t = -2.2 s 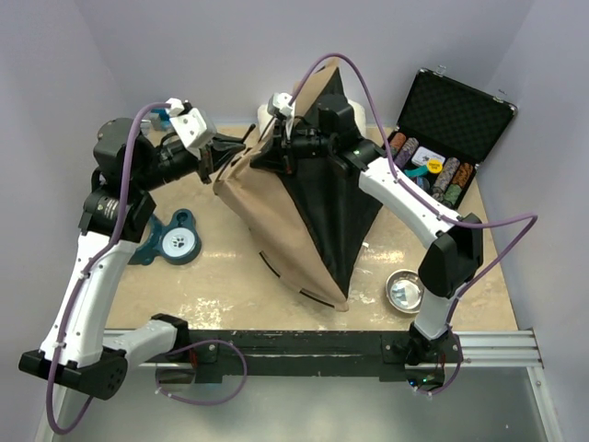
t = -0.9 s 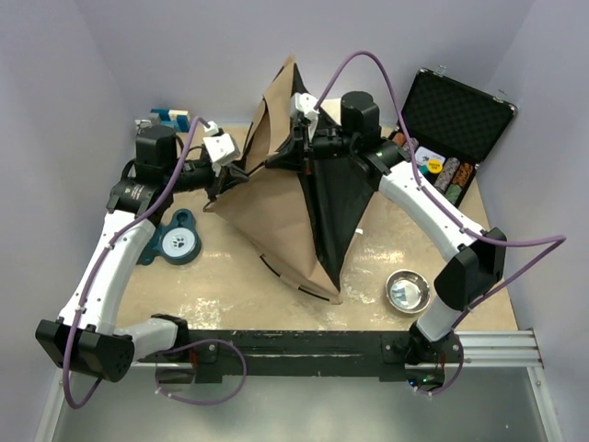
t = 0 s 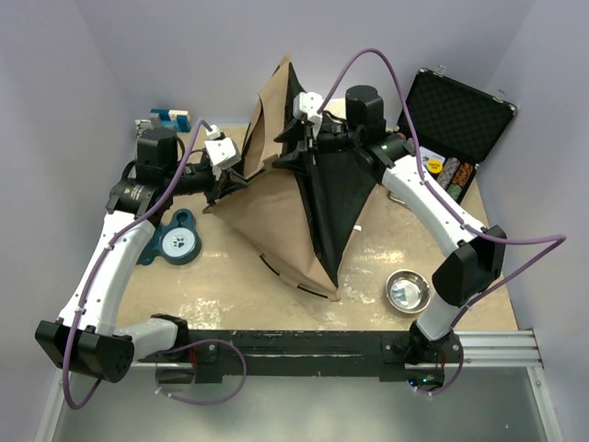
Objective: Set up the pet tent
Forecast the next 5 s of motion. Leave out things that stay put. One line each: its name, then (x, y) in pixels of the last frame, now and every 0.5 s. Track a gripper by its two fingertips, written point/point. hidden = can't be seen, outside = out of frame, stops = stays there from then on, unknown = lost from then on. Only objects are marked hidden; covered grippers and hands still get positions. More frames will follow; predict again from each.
tan pet tent: (290, 189) (288, 187) (287, 186) (287, 186) (287, 186) (288, 187) (291, 190) (295, 188) (296, 175) (289, 158) (271, 137)
robot's left gripper: (247, 183)/(247, 183) (241, 180)/(241, 180) (239, 175)/(239, 175) (241, 176)/(241, 176) (242, 177)/(242, 177) (247, 177)/(247, 177) (250, 176)/(250, 176) (247, 165)/(247, 165) (240, 124)/(240, 124) (219, 89)/(219, 89) (177, 68)/(177, 68)
robot's right gripper: (273, 164)/(274, 142) (272, 158)/(272, 158) (272, 161)/(272, 161) (272, 160)/(272, 160) (273, 163)/(273, 163) (272, 164)/(272, 164) (265, 169)/(265, 168) (267, 174)/(266, 152) (273, 144)/(278, 107) (293, 102)/(315, 53) (339, 170)/(363, 123)

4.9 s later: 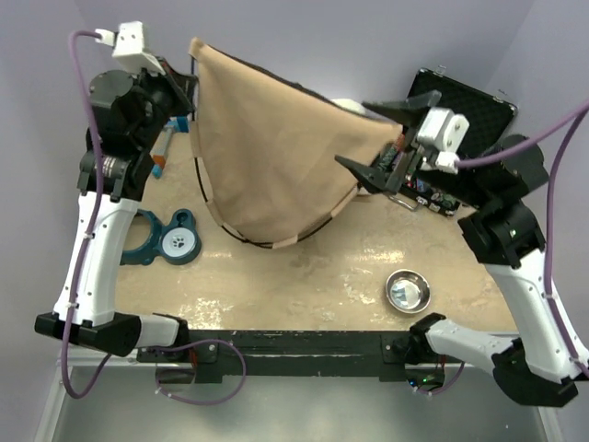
tan pet tent: (280, 146) (248, 112) (249, 111) (250, 110) (252, 110) (252, 110) (252, 110) (250, 107) (261, 91) (289, 46) (322, 14)
robot's left gripper: (192, 75)/(192, 75) (159, 79)/(159, 79) (164, 73)/(164, 73) (165, 73)/(165, 73) (168, 75)/(168, 75) (168, 72)/(168, 72) (168, 72)/(168, 72) (166, 68)/(166, 68) (164, 65)/(165, 62) (154, 77)/(192, 102) (262, 173)/(276, 203)
robot's right gripper: (337, 152)/(362, 101) (321, 217)/(338, 184) (280, 209)/(297, 181) (287, 187)/(307, 176) (278, 179)/(298, 176) (300, 179)/(321, 167) (278, 179)/(298, 169) (300, 173)/(320, 163) (284, 165)/(284, 165) (314, 103)/(315, 103) (341, 64)/(342, 64)

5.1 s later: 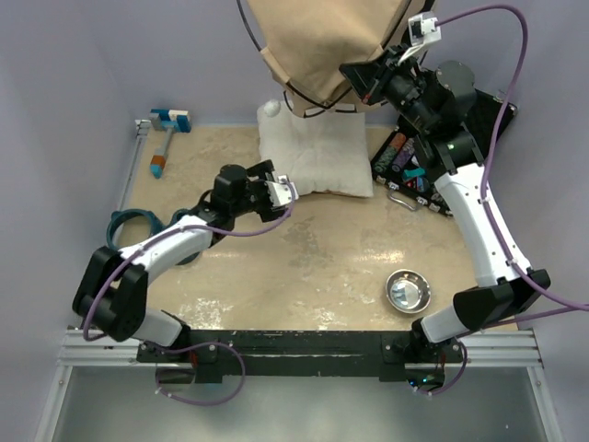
tan pet tent: (331, 5) (322, 12) (320, 18) (296, 87) (248, 123) (211, 134) (191, 154) (191, 150) (190, 151) (216, 138) (244, 133)
white fluffy cushion: (314, 148) (312, 158) (307, 184) (301, 241) (300, 253) stops
robot's left gripper: (274, 171)/(285, 202) (307, 168)/(307, 194) (297, 212)/(297, 212) (284, 279)/(284, 279) stops
robot's right gripper: (345, 64)/(345, 64) (362, 55)/(364, 55) (381, 59)/(382, 59) (348, 110)/(349, 109) (298, 124)/(326, 92) (335, 78)/(364, 38) (272, 125)/(278, 90) (234, 112)/(242, 76) (232, 111)/(235, 101) (240, 96)/(241, 95) (289, 55)/(290, 54)

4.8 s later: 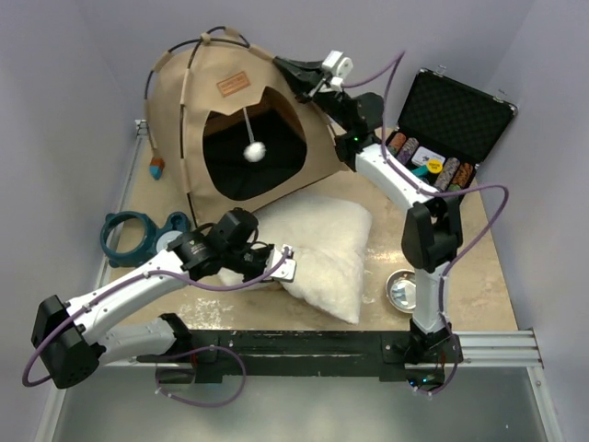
tan pet tent: (239, 125) (254, 149) (274, 160) (270, 155) (263, 151) (262, 150) (267, 154) (273, 153) (286, 126) (283, 144) (283, 144)
white fluffy cushion: (302, 253) (294, 262) (289, 272) (283, 263) (285, 268) (282, 275) (280, 288) (281, 298) stops
robot's left gripper: (282, 279)/(282, 279) (278, 288)/(278, 288) (268, 298)/(268, 298) (264, 268)/(264, 268) (276, 306)/(276, 306) (272, 307)/(272, 307) (258, 208)/(260, 232) (217, 158)/(233, 169) (237, 136)/(237, 136) (204, 140)/(231, 155) (209, 252)/(234, 249)
robot's right gripper: (274, 59)/(274, 59) (300, 101)/(300, 101) (333, 104)/(333, 104) (307, 105)/(307, 105) (302, 106)/(303, 106) (295, 139)/(323, 123) (302, 143)/(326, 119) (294, 133)/(314, 113) (319, 116)/(320, 116) (322, 124)/(349, 109) (342, 210)/(366, 203)

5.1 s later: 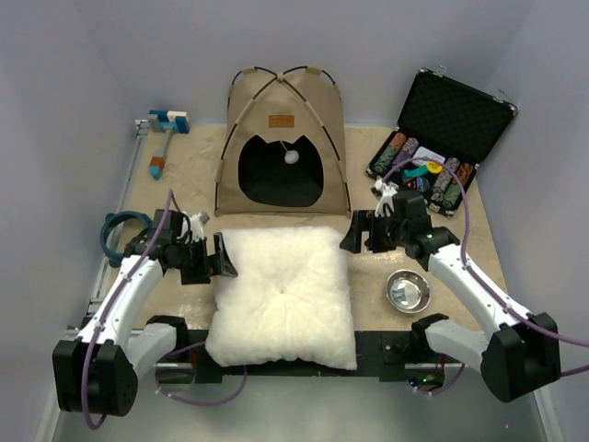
tan pet tent: (283, 144) (283, 144) (283, 144) (283, 143) (283, 139) (283, 141) (296, 141) (303, 140) (300, 142) (293, 146) (293, 146)
white fluffy cushion: (282, 297) (285, 271) (292, 225) (301, 215) (286, 203) (287, 204) (307, 203) (309, 198) (303, 198) (294, 205) (294, 205)
robot's left gripper: (211, 280)/(236, 273) (234, 278)/(239, 277) (261, 219)/(261, 219) (274, 210)/(274, 210) (248, 188)/(262, 193) (234, 189)/(256, 195) (267, 176)/(274, 179) (273, 167)/(280, 173) (266, 151)/(287, 169) (241, 148)/(266, 168) (219, 229)/(245, 237)
robot's right gripper: (340, 244)/(364, 242) (325, 267)/(338, 269) (296, 198)/(297, 198) (297, 181)/(300, 181) (286, 180)/(313, 171) (325, 185)/(351, 180) (328, 189)/(351, 184) (338, 180)/(354, 178) (351, 147)/(373, 145) (359, 179)/(386, 177) (347, 229)/(372, 228)

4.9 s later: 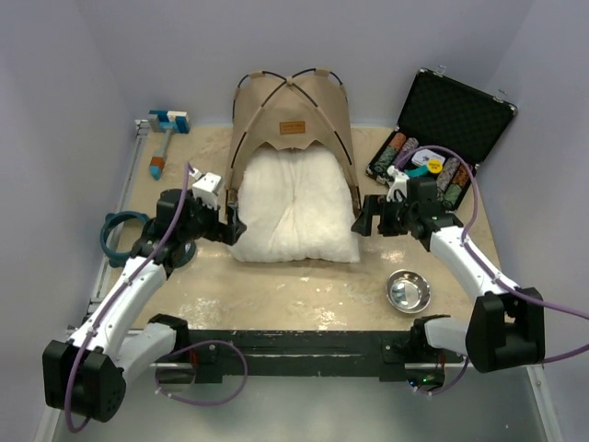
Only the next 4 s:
white fluffy cushion: (294, 205) (294, 205) (294, 184) (295, 172) (295, 164) (296, 171) (298, 172) (301, 170) (303, 169)
robot's left gripper: (219, 217)/(245, 227) (230, 252)/(251, 254) (254, 203)/(254, 203) (272, 186)/(272, 186) (271, 160)/(271, 160) (254, 163)/(270, 173) (265, 176)/(278, 193) (322, 174)/(326, 182) (325, 171)/(334, 187)
robot's right gripper: (352, 228)/(377, 227) (332, 240)/(354, 238) (336, 194)/(337, 194) (324, 164)/(324, 164) (322, 161)/(322, 161) (309, 170)/(334, 161) (309, 182)/(334, 165) (375, 146)/(407, 138) (388, 166)/(419, 152)

